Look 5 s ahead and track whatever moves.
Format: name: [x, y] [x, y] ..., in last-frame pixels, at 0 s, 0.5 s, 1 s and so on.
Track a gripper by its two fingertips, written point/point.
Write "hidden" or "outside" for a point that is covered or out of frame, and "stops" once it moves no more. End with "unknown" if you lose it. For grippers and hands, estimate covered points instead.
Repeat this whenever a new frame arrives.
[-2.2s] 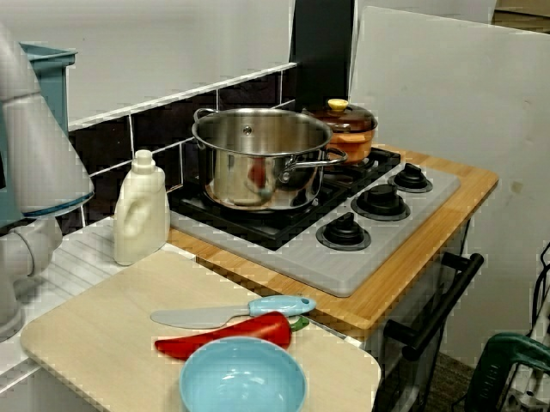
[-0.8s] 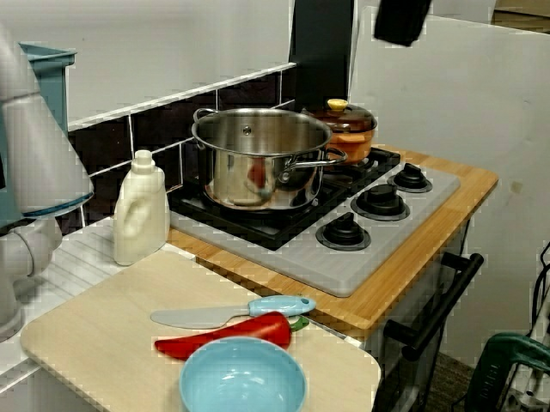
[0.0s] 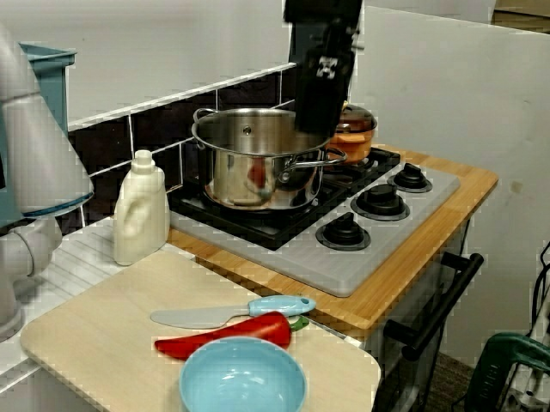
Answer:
light blue bowl: [243, 381] [243, 381] [243, 381] [243, 381] [243, 381] [243, 381] [243, 381] [243, 381] [240, 382] [232, 385] [224, 388]
black robot gripper: [313, 132]/[327, 112] [288, 206]/[297, 175] [290, 247]/[301, 211] [293, 278]/[316, 248] [287, 301]/[326, 274] [280, 321]/[333, 297] [273, 340]/[332, 317] [266, 359]/[332, 337] [254, 376]/[325, 353] [234, 391]/[307, 365] [214, 406]/[289, 377]

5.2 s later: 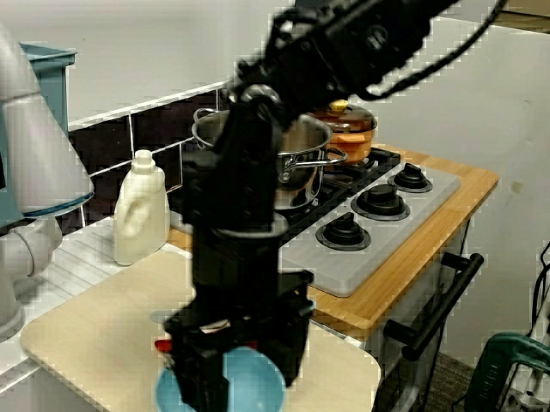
black robot gripper: [206, 410]/[282, 382] [158, 410]/[236, 389] [110, 410]/[191, 397] [134, 404]/[206, 374] [157, 395]/[220, 352] [188, 379]/[241, 326] [249, 330]/[286, 284] [279, 310]/[302, 267] [288, 310]/[301, 266] [286, 310]/[288, 266] [278, 311]/[268, 267]

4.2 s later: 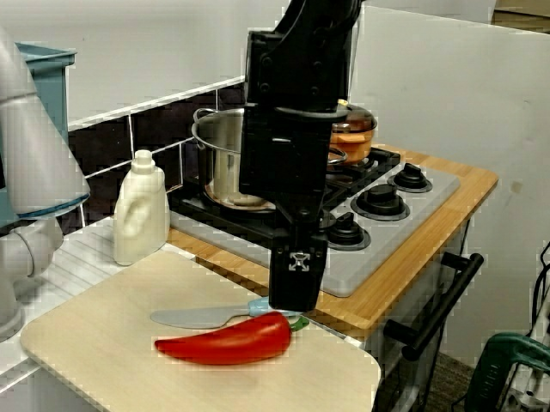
black robot gripper: [291, 310]/[300, 266] [283, 311]/[280, 266] [274, 311]/[261, 267] [269, 320]/[253, 275] [267, 333]/[253, 288] [264, 346]/[253, 300] [262, 355]/[252, 311] [259, 355]/[250, 318] [256, 356]/[249, 324] [253, 357]/[247, 328] [252, 359]/[243, 323]

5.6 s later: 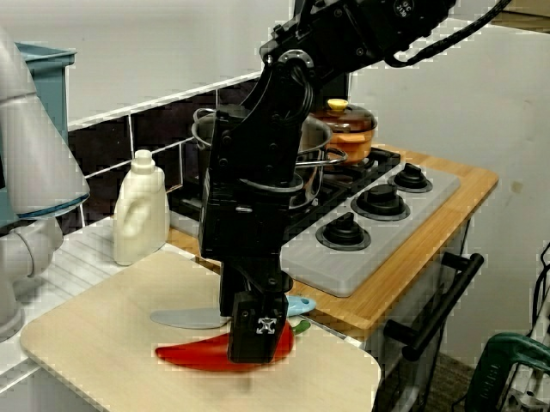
red chili pepper: [234, 348] [234, 348] [234, 348] [235, 347] [238, 347] [241, 341] [247, 314] [253, 287] [259, 260] [279, 209] [299, 158]
black robot gripper: [251, 362]/[239, 316] [249, 366]/[237, 319] [247, 370]/[236, 322] [245, 372]/[237, 328] [245, 372]/[238, 336] [245, 366]/[241, 337] [251, 340]/[247, 313] [256, 313]/[253, 289] [262, 287]/[259, 264] [280, 234]/[279, 214] [299, 181]/[299, 163]

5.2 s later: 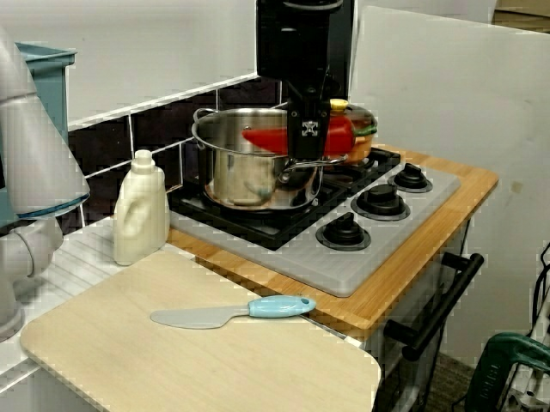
red chili pepper: [307, 138] [297, 115] [287, 92] [273, 83] [256, 82] [259, 134] [261, 165] stops
black robot gripper: [306, 160]/[307, 142] [294, 134]/[296, 119] [282, 108]/[286, 96] [267, 97]/[272, 86] [250, 96]/[255, 85] [251, 97]/[259, 81] [253, 99]/[263, 80] [258, 104]/[267, 84] [263, 109]/[272, 89] [266, 119]/[275, 97] [264, 145]/[272, 120]

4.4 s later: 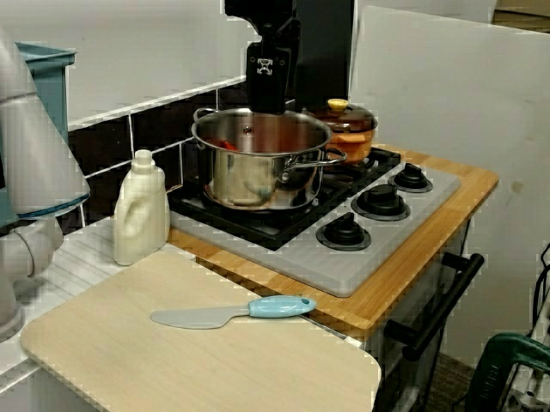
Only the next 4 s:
black robot gripper: [266, 113]/[275, 93] [264, 140]/[273, 115] [261, 168]/[270, 139] [257, 196]/[265, 164] [253, 225]/[260, 189] [260, 243]/[266, 206] [266, 261]/[271, 222] [274, 277]/[278, 237] [282, 292]/[286, 251]

